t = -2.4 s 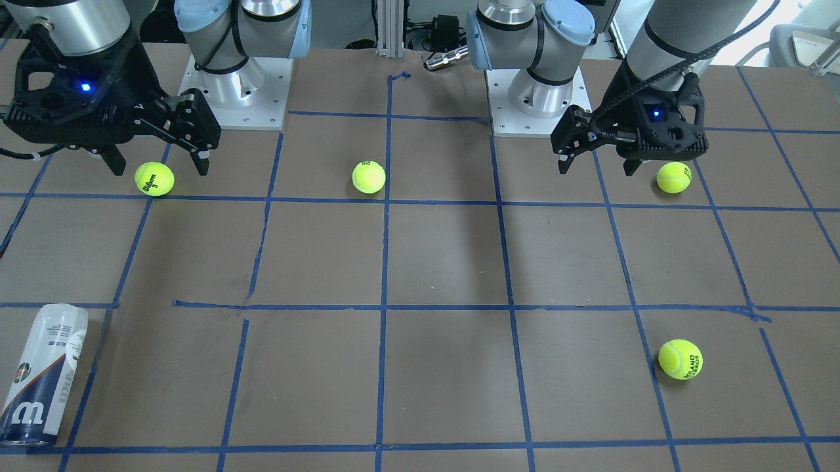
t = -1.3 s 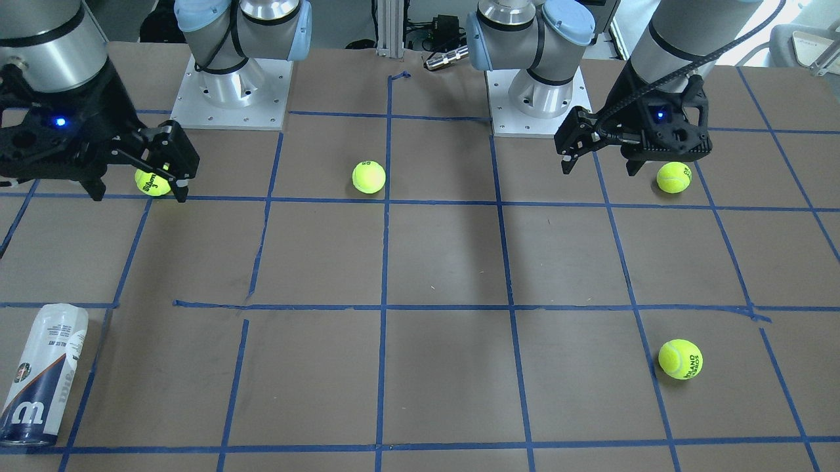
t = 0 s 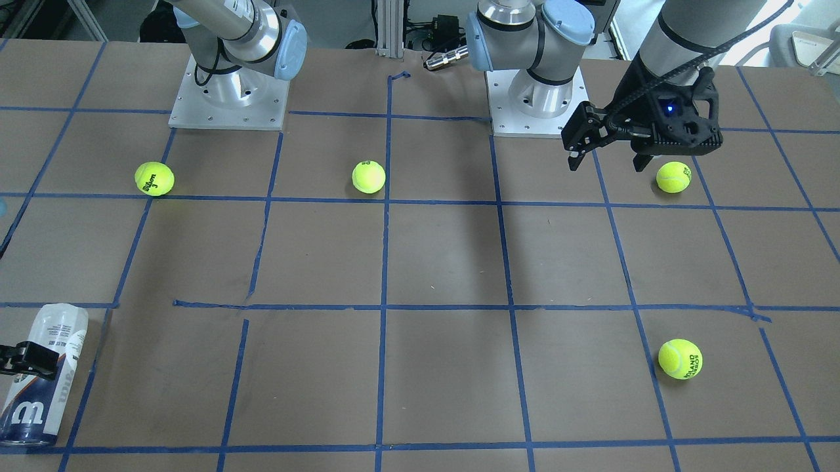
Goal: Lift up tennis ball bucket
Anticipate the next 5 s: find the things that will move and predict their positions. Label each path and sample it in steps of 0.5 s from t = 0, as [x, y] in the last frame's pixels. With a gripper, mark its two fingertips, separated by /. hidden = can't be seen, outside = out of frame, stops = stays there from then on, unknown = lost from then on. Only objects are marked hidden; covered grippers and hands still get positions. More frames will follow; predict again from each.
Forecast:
white and blue tennis ball can: [43, 374] [43, 374] [44, 374] [44, 374] [44, 374] [38, 379] [110, 379] [193, 371] [298, 345] [376, 327] [405, 325]
robot's left gripper: [632, 169]/[573, 169] [638, 164]/[579, 165] [643, 162]/[584, 164] [643, 161]/[584, 163] [644, 161]/[585, 162] [637, 158]/[579, 159] [646, 159]/[589, 162] [656, 160]/[600, 164] [661, 163]/[604, 168] [684, 177]/[628, 185] [691, 179]/[636, 188]
robot's right gripper: [49, 374]/outside [73, 378]/[15, 382] [82, 375]/[25, 382] [81, 378]/[25, 386] [80, 380]/[33, 387] [72, 385]/[27, 392] [110, 384]/[61, 404] [229, 362]/[190, 393] [335, 332]/[316, 369] [405, 313]/[407, 349] [439, 310]/[449, 342]

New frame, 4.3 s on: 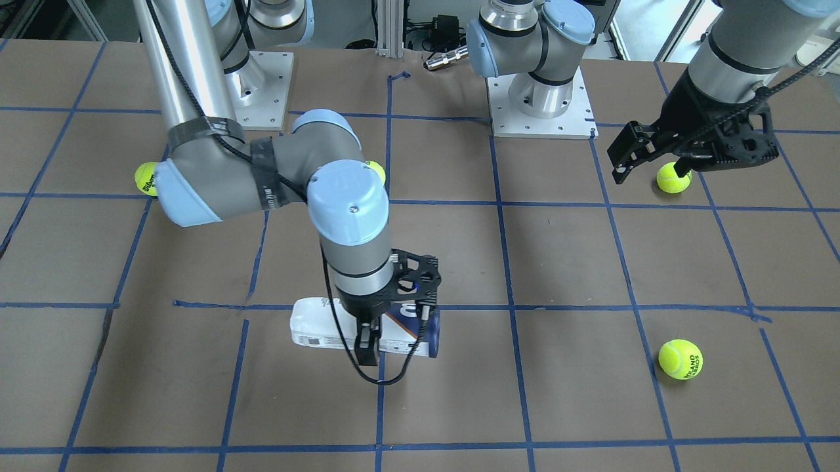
white and blue tennis ball can: [365, 328] [395, 326] [425, 324] [443, 324] stops
robot's left gripper: [673, 173]/[617, 179] [691, 179]/[636, 188] [691, 179]/[636, 188] [689, 181]/[634, 190] [689, 187]/[635, 196] [687, 192]/[634, 200] [646, 218]/[597, 220] [591, 265]/[552, 260] [561, 294]/[526, 285] [536, 317]/[501, 306] [516, 327]/[484, 315]
robot's right gripper: [378, 316]/[373, 353] [432, 313]/[441, 345] [443, 309]/[451, 340] [444, 310]/[450, 343] [444, 306]/[449, 349] [444, 303]/[446, 348] [404, 283]/[395, 333] [323, 240]/[292, 291] [241, 192]/[187, 238] [206, 151]/[131, 171] [232, 134]/[158, 136]

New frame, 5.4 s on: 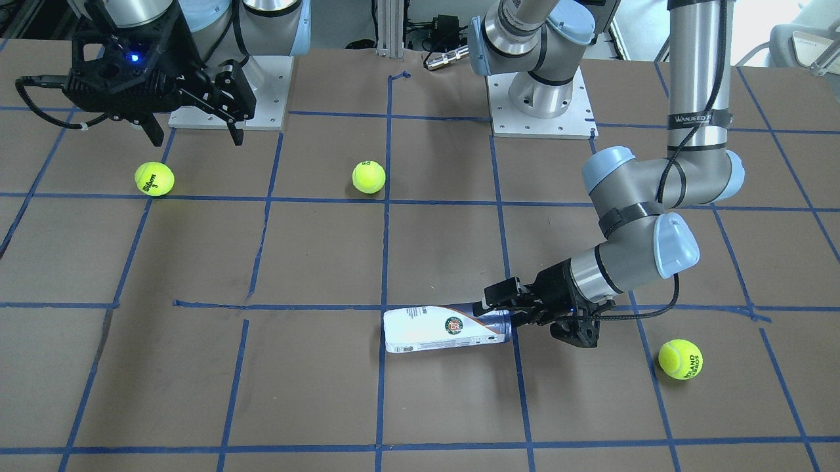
white and blue tennis ball can: [446, 326] [446, 326] [450, 339] [466, 344] [485, 346] [494, 342] [494, 334] [493, 330] stops
robot's left gripper: [505, 324]/[474, 312] [498, 320]/[468, 311] [490, 328]/[483, 327] [505, 344]/[505, 344] [501, 335]/[501, 335] [492, 323]/[492, 323] [488, 317]/[488, 317] [494, 314]/[470, 313] [514, 299]/[451, 294] [556, 270]/[489, 265] [652, 236]/[586, 236]

